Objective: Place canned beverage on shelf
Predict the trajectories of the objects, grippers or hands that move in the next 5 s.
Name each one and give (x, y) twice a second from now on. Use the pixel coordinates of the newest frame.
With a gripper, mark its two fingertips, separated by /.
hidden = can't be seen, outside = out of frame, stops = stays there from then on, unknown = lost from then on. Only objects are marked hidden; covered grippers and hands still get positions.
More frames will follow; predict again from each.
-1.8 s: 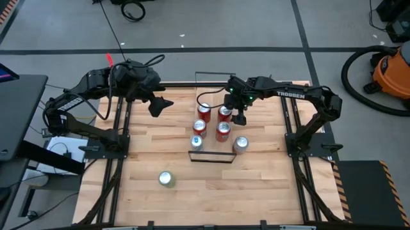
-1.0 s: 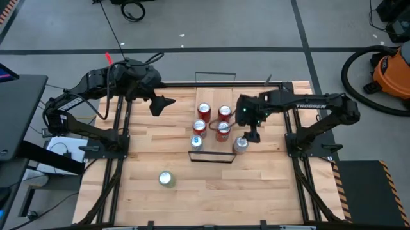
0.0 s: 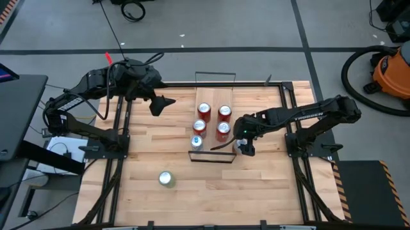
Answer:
silver can: (240, 146) (240, 146) (240, 144) (243, 133) (244, 119) (239, 102) (231, 96) (228, 96) stops
robot's left gripper: (168, 86)/(175, 101) (168, 86)/(175, 101) (168, 86)/(175, 101) (168, 86)/(176, 100) (169, 85)/(177, 98) (175, 86)/(183, 99) (178, 88)/(185, 102) stops
robot's right gripper: (238, 148)/(240, 132) (239, 150)/(241, 136) (240, 148)/(241, 136) (243, 136)/(245, 124) (244, 124)/(247, 113) (239, 105)/(243, 93) (229, 100)/(232, 88) (227, 101)/(228, 90) (226, 101)/(226, 90) stops

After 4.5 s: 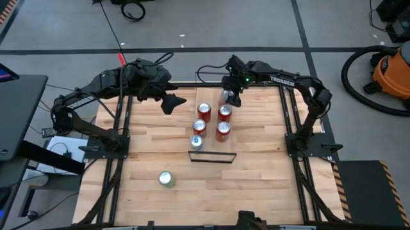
robot's left gripper: (178, 88)/(186, 101) (178, 88)/(186, 100) (178, 88)/(186, 101) (178, 88)/(186, 101) (178, 89)/(186, 101) (178, 89)/(186, 101) (178, 89)/(186, 102) (178, 90)/(186, 103) (174, 127)/(179, 141) (172, 149)/(176, 168) (172, 165)/(171, 184)
robot's right gripper: (225, 102)/(226, 92) (225, 104)/(226, 92) (226, 104)/(227, 91) (230, 104)/(231, 91) (234, 100)/(236, 87) (235, 100)/(237, 87) (233, 105)/(233, 93) (232, 106)/(231, 93) (239, 98)/(242, 86) (242, 85)/(249, 73) (242, 82)/(250, 70)

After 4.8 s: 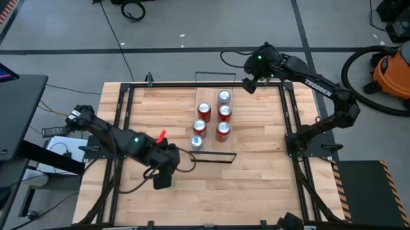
green can: hidden hidden hidden hidden hidden hidden (174, 130) (179, 108) (188, 97) (198, 91) (204, 91)
robot's left gripper: (170, 158)/(171, 177) (171, 168)/(167, 187) (172, 171)/(167, 189) (172, 170)/(168, 188) (170, 171)/(168, 185) (170, 152)/(170, 165) (172, 128)/(173, 141) (178, 103)/(180, 115) (186, 82)/(189, 93) (200, 79)/(202, 90) (205, 85)/(207, 95)
robot's right gripper: (242, 81)/(249, 68) (241, 84)/(248, 73) (240, 85)/(248, 74) (240, 85)/(248, 74) (240, 85)/(248, 74) (240, 86)/(248, 75) (240, 86)/(248, 75) (239, 86)/(248, 75) (239, 85)/(248, 75) (238, 86)/(247, 76) (237, 88)/(246, 78)

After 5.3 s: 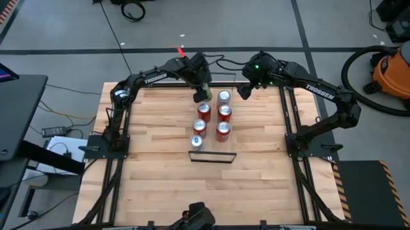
green can: (206, 93) (204, 93) (204, 95) (202, 95) (200, 95) (202, 97) (204, 98) (204, 98) (205, 101) (202, 102) (202, 103)
robot's left gripper: (205, 87)/(207, 97) (204, 88)/(206, 98) (204, 90)/(206, 100) (203, 85)/(205, 97) (199, 88)/(200, 99) (204, 92)/(204, 103) (204, 92)/(205, 103) (205, 92)/(205, 104) (207, 95)/(207, 107) (204, 94)/(204, 106) (200, 93)/(201, 104)

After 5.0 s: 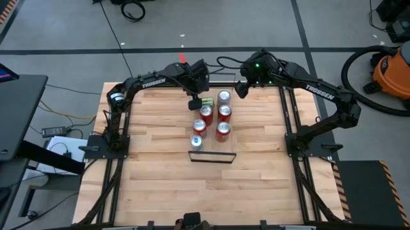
green can: (202, 103) (202, 103) (202, 103) (202, 102) (202, 102) (202, 102) (201, 102) (201, 102) (202, 101) (202, 100) (200, 94)
robot's left gripper: (200, 93)/(201, 104) (195, 94)/(197, 104) (195, 91)/(198, 101) (192, 90)/(196, 100) (195, 92)/(200, 101) (198, 97)/(202, 106) (198, 99)/(202, 108) (195, 100)/(200, 111) (197, 100)/(201, 111) (197, 101)/(201, 110) (194, 100)/(198, 109)
robot's right gripper: (232, 85)/(241, 75) (231, 88)/(239, 77) (231, 88)/(240, 77) (230, 88)/(238, 77) (230, 88)/(238, 77) (231, 89)/(239, 78) (232, 90)/(240, 79) (231, 91)/(239, 81) stops

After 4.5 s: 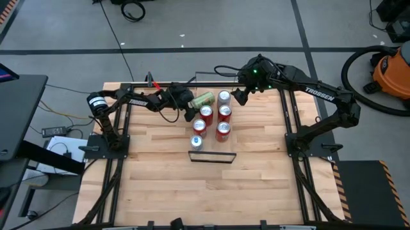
green can: (202, 100) (200, 94) (198, 88) (201, 84) (207, 83) (208, 84) (208, 85) (210, 84) (215, 78) (216, 68) (215, 62)
robot's left gripper: (197, 101)/(201, 110) (194, 100)/(198, 109) (191, 93)/(196, 101) (193, 85)/(199, 90) (195, 87)/(202, 89) (200, 88)/(206, 90) (202, 89)/(207, 91) (203, 81)/(208, 88) (201, 59)/(205, 74) (205, 52)/(208, 67) (208, 43)/(212, 59)
robot's right gripper: (231, 93)/(238, 83) (231, 94)/(238, 83) (230, 98)/(235, 85) (224, 95)/(227, 79) (213, 91)/(215, 73) (209, 94)/(210, 76) (209, 93)/(210, 79) (210, 92)/(212, 77) (212, 90)/(215, 76) (214, 81)/(217, 70) (209, 73)/(211, 61)

